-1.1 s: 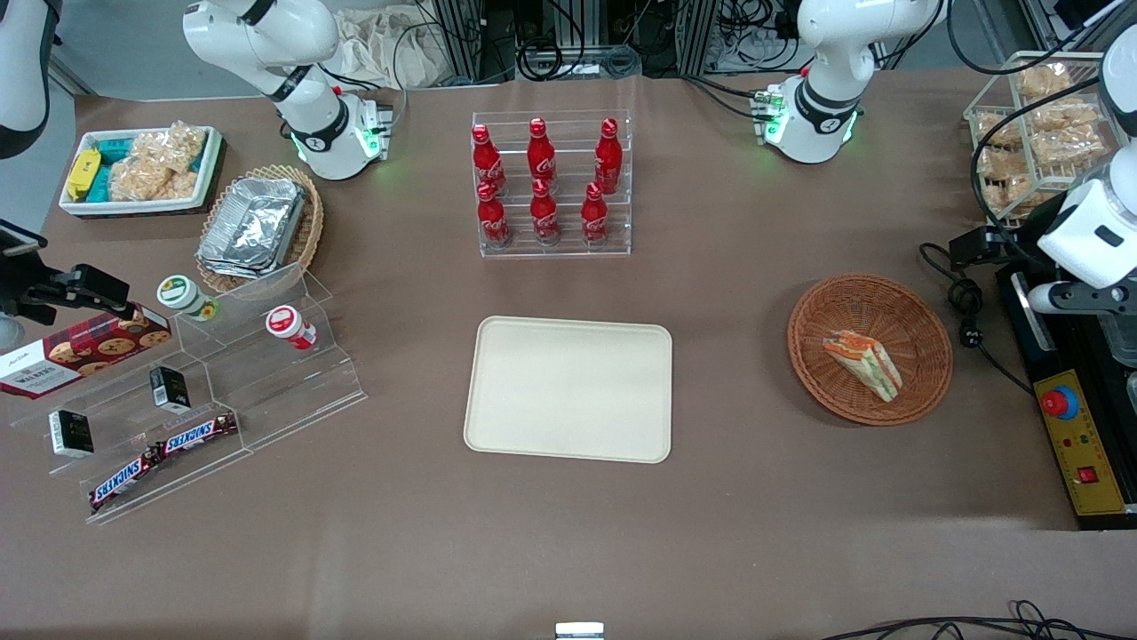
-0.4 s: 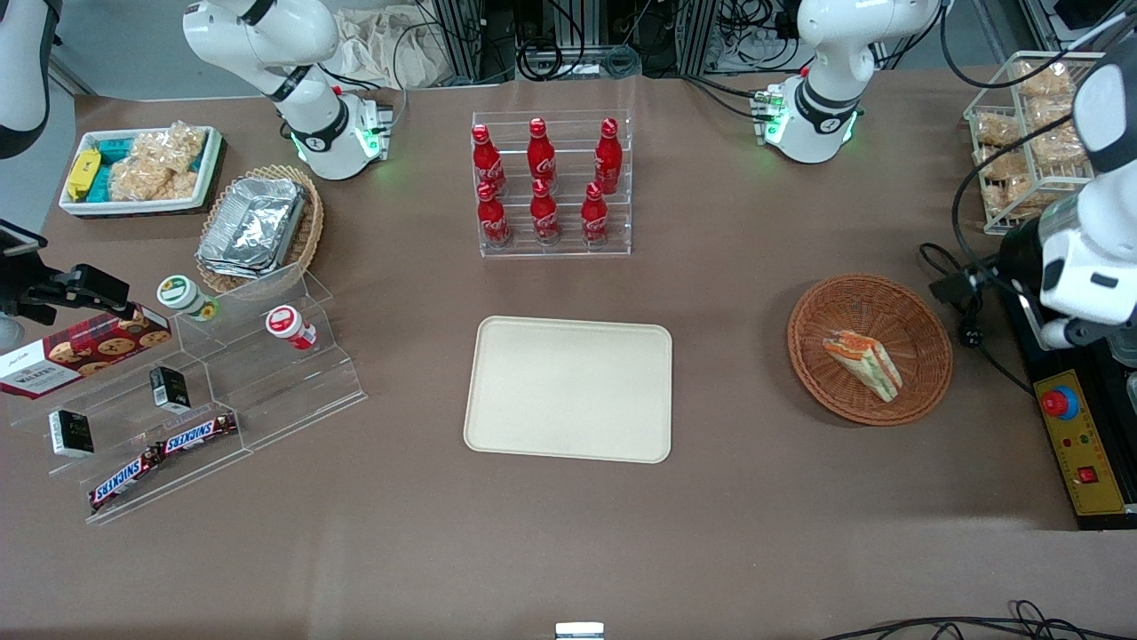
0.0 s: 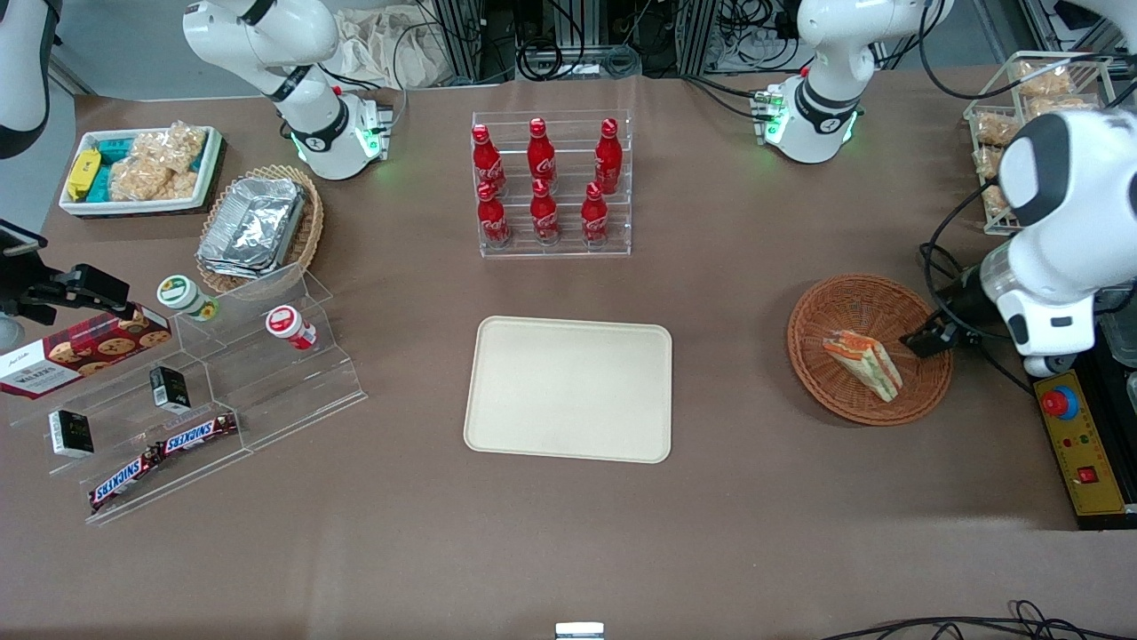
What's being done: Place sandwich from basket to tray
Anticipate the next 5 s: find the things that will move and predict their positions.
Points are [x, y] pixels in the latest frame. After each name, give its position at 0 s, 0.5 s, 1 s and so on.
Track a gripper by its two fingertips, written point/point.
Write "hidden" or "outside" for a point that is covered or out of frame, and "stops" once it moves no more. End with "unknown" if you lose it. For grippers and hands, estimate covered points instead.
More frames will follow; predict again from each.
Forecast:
wrapped triangular sandwich: [863, 364] [863, 364] [863, 364] [863, 364] [871, 363] [877, 359] [839, 356] hidden hidden hidden hidden
gripper: [916, 353]/[946, 309] [884, 373]/[908, 330] [863, 378]/[887, 338] [859, 382]/[884, 346] [871, 378]/[881, 363] [894, 363]/[902, 355] [829, 356]/[840, 350] [696, 386]/[707, 384] [648, 399]/[658, 397] [635, 396]/[647, 394] [622, 406]/[667, 399]

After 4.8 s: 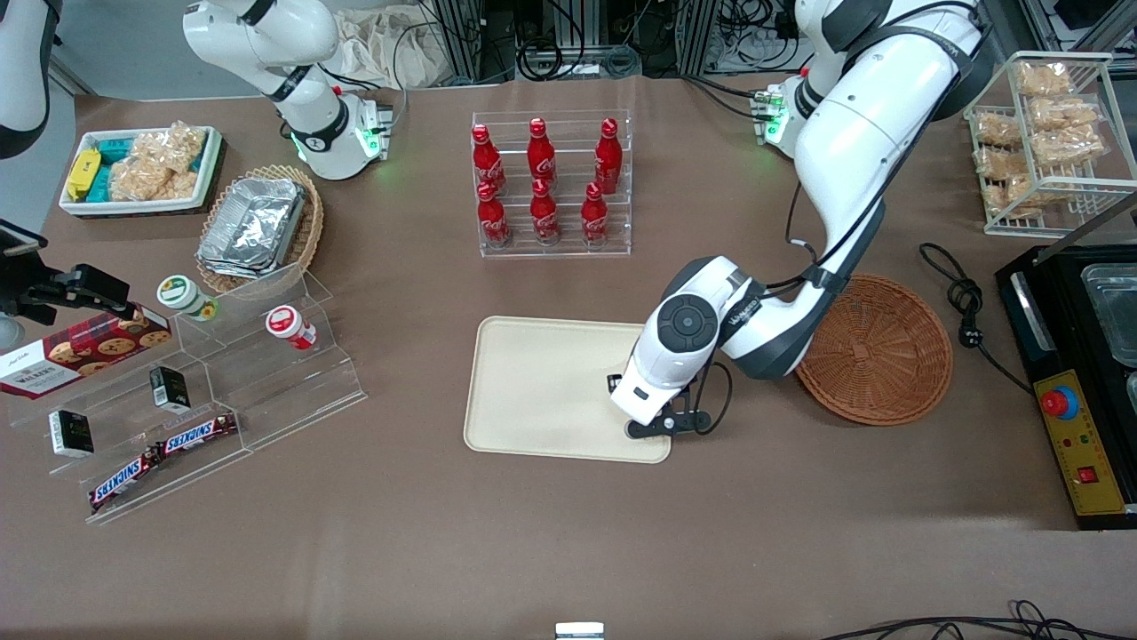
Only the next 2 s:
gripper: [625, 401]/[660, 396] [682, 424]/[736, 409] [822, 406]/[879, 381] [893, 337]/[959, 327] [910, 318]/[977, 320]

